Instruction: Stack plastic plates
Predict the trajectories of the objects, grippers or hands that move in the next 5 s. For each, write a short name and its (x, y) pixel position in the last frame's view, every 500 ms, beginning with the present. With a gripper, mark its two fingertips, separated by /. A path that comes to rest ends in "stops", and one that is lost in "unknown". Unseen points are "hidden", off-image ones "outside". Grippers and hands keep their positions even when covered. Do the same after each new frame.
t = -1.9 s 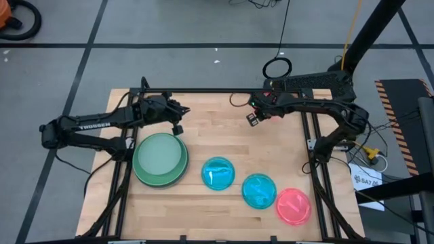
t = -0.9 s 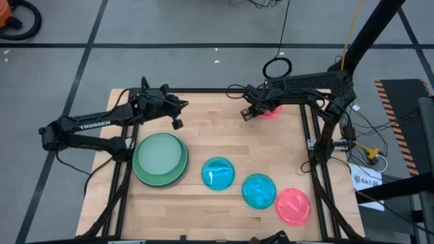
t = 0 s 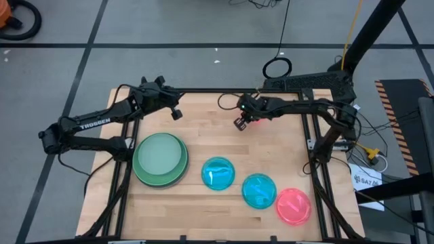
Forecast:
translucent pink plate: (253, 110) (229, 112) (205, 118) (183, 135) (168, 148) (164, 152) (160, 152) stops
robot's left gripper: (185, 91)/(185, 92) (185, 93)/(185, 94) (177, 117)/(177, 119) (174, 123)/(174, 124) (173, 124)/(173, 125) (173, 126)/(173, 127) (173, 124)/(173, 125) (174, 142)/(174, 143) (175, 142)/(175, 143) (175, 141)/(175, 142) (174, 137)/(175, 138)
robot's right gripper: (243, 116)/(243, 115) (225, 117)/(225, 117) (209, 131)/(209, 131) (190, 150)/(190, 150) (177, 162)/(177, 162) (176, 164)/(176, 164) (176, 161)/(175, 158) (201, 161)/(201, 158) (226, 166)/(225, 161) (229, 160)/(229, 154) (223, 155)/(224, 149)

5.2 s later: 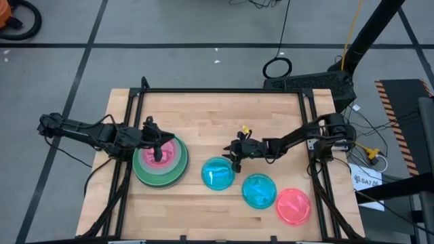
translucent blue plate: (218, 174) (218, 174) (216, 171) (216, 170) (216, 169) (217, 170) (216, 170) (215, 165) (215, 156) (216, 145) (215, 135)
robot's right gripper: (221, 155)/(223, 150) (222, 157)/(223, 153) (220, 158)/(221, 153) (220, 158)/(221, 153) (220, 157)/(221, 153) (220, 155)/(220, 155) (219, 154)/(219, 154) (216, 147)/(216, 147) (219, 141)/(219, 141) (223, 126)/(223, 126) (223, 121)/(223, 121)

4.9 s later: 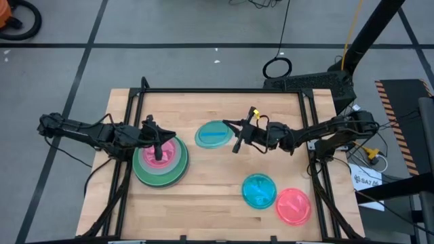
translucent blue plate: (214, 134) (215, 136) (217, 137) (218, 136) (218, 135) (218, 136) (218, 136) (216, 139) (203, 133) (192, 135) (177, 144)
robot's left gripper: (176, 133)/(176, 134) (179, 137)/(180, 138) (190, 136)/(192, 143) (198, 133)/(201, 141) (194, 134)/(197, 142) (199, 134)/(202, 141) (203, 134)/(205, 141) (204, 137)/(204, 137) (190, 130)/(190, 130) (181, 133)/(181, 133) (167, 143)/(167, 143)
robot's right gripper: (223, 121)/(223, 121) (224, 119)/(224, 119) (224, 126)/(224, 126) (224, 127)/(224, 127) (225, 125)/(225, 125) (224, 127)/(224, 127) (224, 127)/(224, 127) (222, 131)/(223, 128) (224, 126)/(228, 119) (225, 124)/(229, 117) (225, 122)/(229, 115)

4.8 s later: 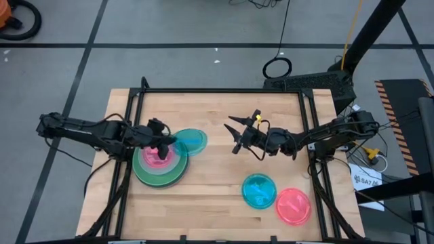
translucent blue plate: (189, 142) (159, 147) (153, 146) (154, 147) (155, 149) (157, 151) (159, 152) stops
robot's left gripper: (176, 140)/(176, 140) (148, 143)/(148, 143) (142, 143)/(144, 144) (142, 144)/(144, 145) (141, 146)/(144, 149) (138, 144)/(143, 148) (149, 144)/(153, 148) (166, 141)/(168, 147) (170, 140)/(172, 146) stops
robot's right gripper: (225, 124)/(229, 117) (225, 122)/(229, 115) (225, 122)/(229, 115) (225, 122)/(229, 115) (225, 122)/(229, 115) (225, 122)/(229, 116) (225, 123)/(229, 116) (224, 125)/(228, 119) (231, 152)/(234, 147) (273, 173)/(278, 168) (268, 175)/(272, 171)

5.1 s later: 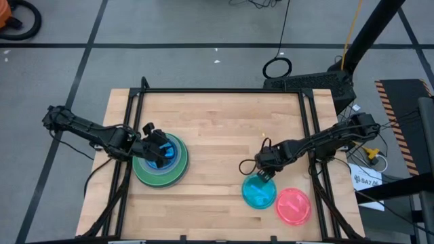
translucent blue plate: (259, 191) (259, 191) (259, 191) (258, 192) (255, 195) (249, 190) (248, 189) (248, 189) (248, 189) (246, 189) (243, 188)
robot's left gripper: (170, 140)/(172, 146) (170, 140)/(173, 146) (170, 140)/(172, 146) (170, 140)/(173, 146) (178, 140)/(180, 147) (179, 140)/(182, 147) (193, 152)/(194, 159) stops
robot's right gripper: (267, 174)/(272, 170) (266, 178)/(270, 173) (263, 178)/(267, 173) (259, 181)/(261, 176) (253, 178)/(254, 177) (253, 175)/(253, 174) (252, 170)/(253, 169) (261, 179)/(264, 176) (255, 182)/(260, 178) (253, 178)/(255, 175) (252, 177)/(252, 177)

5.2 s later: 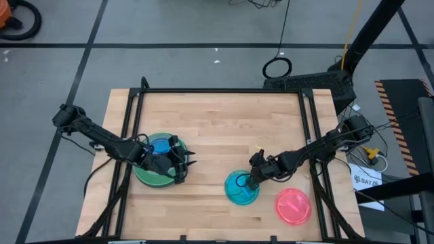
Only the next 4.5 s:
translucent blue plate: (242, 188) (229, 165) (220, 153) (220, 145) (220, 144) (220, 145) (219, 145) (218, 146) (206, 148) (187, 148)
robot's left gripper: (196, 154)/(197, 161) (200, 159)/(200, 167) (202, 149)/(204, 156) (203, 142)/(205, 149) (203, 139)/(205, 146) (204, 142)/(204, 143) (204, 141)/(204, 141) (203, 141)/(203, 141) (196, 141)/(196, 141) (166, 145)/(166, 145)
robot's right gripper: (251, 175)/(251, 175) (241, 154)/(241, 154) (234, 143)/(234, 143) (236, 136)/(236, 136) (236, 136)/(236, 136) (235, 137)/(236, 136) (233, 139)/(238, 134) stops

